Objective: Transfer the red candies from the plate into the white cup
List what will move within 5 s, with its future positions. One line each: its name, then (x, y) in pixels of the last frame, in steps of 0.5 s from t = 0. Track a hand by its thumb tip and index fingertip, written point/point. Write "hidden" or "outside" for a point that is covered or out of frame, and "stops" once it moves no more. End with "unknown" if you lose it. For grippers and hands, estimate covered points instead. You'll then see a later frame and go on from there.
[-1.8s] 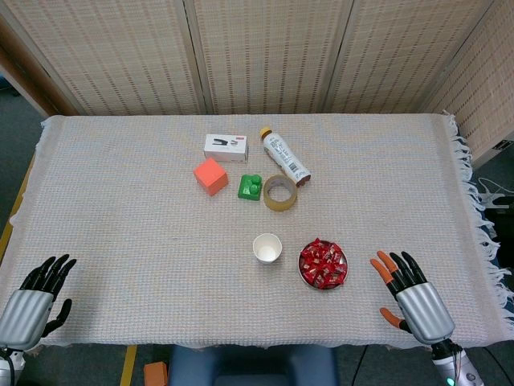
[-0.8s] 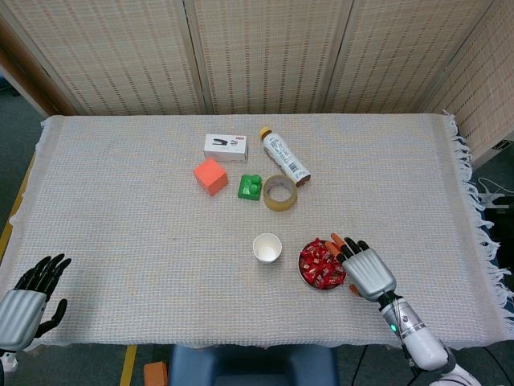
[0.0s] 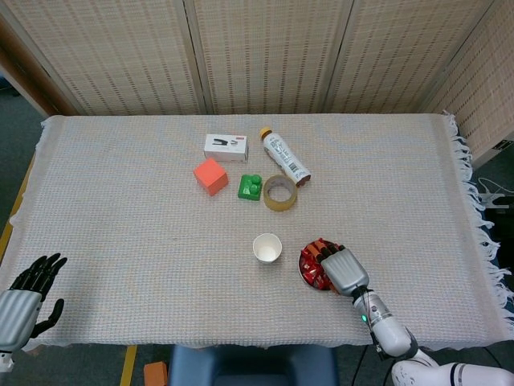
red wrapped candy: (311, 274) (310, 276) (310, 277) (308, 281) stops
right robot hand: (329, 285)/(308, 246) (327, 282)/(309, 251) (324, 280)/(312, 255) (322, 278)/(308, 255) (320, 277)/(308, 255) (320, 277)/(308, 255) (318, 275)/(307, 256) (317, 274)/(308, 258) (317, 272)/(310, 259) (314, 269)/(307, 256) (295, 260)/(287, 244)

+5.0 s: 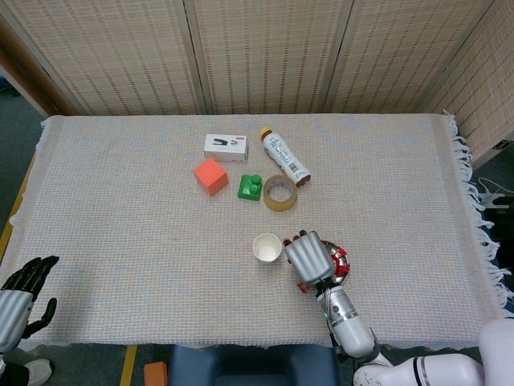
right robot hand: (294, 259)/(285, 243) (271, 254)/(262, 238) (261, 250)/(252, 234) (261, 250)/(250, 226) (262, 249)/(251, 219) (260, 252)/(240, 215) (291, 270)/(269, 235) (310, 281)/(293, 252) (313, 281)/(301, 260) (316, 281)/(306, 263) (316, 280)/(309, 265)

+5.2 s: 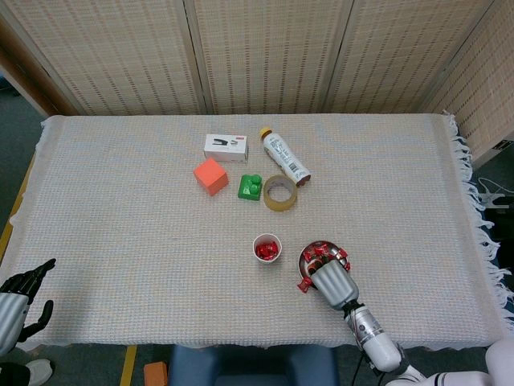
right robot hand: (316, 280)/(309, 266) (316, 279)/(310, 267) (316, 278)/(310, 266) (315, 277)/(309, 265) (311, 273)/(305, 260) (291, 263)/(283, 246) (272, 253)/(262, 234) (264, 252)/(251, 232) (267, 252)/(248, 220) (286, 275)/(262, 240) (303, 294)/(287, 271)

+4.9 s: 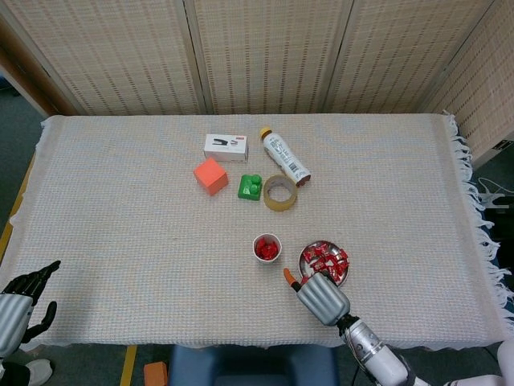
red wrapped candy: (305, 285) hidden hidden hidden hidden hidden hidden (267, 249) stops
right robot hand: (303, 295)/(285, 269) (302, 292)/(293, 280) (300, 289)/(292, 279) (297, 287)/(290, 280) (283, 270)/(275, 261) (263, 250)/(253, 237) (268, 250)/(253, 227) (292, 253)/(275, 221) (325, 269)/(315, 251) (334, 270)/(325, 256) (333, 269)/(325, 257)

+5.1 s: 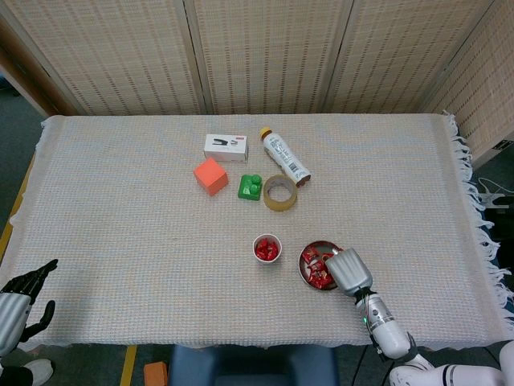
right robot hand: (333, 269)/(325, 257) (330, 268)/(324, 259) (329, 267)/(322, 258) (319, 256)/(311, 246) (279, 241)/(271, 229) (274, 245)/(263, 225) (295, 249)/(278, 218) (324, 264)/(310, 237) (320, 265)/(309, 249) (317, 265)/(306, 248) (316, 263)/(306, 251)

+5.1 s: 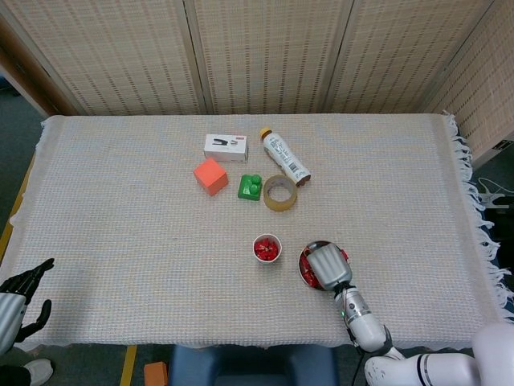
red wrapped candy: (311, 268) (311, 268) hidden (304, 261) hidden hidden (250, 288) (247, 286) (247, 286) (247, 286) hidden
right robot hand: (316, 263)/(306, 252) (313, 263)/(307, 254) (312, 261)/(305, 253) (302, 252)/(294, 241) (272, 243)/(263, 232) (269, 245)/(257, 226) (272, 248)/(254, 216) (271, 270)/(250, 243) (261, 298)/(242, 281) (250, 294)/(237, 279) (244, 288)/(235, 278)

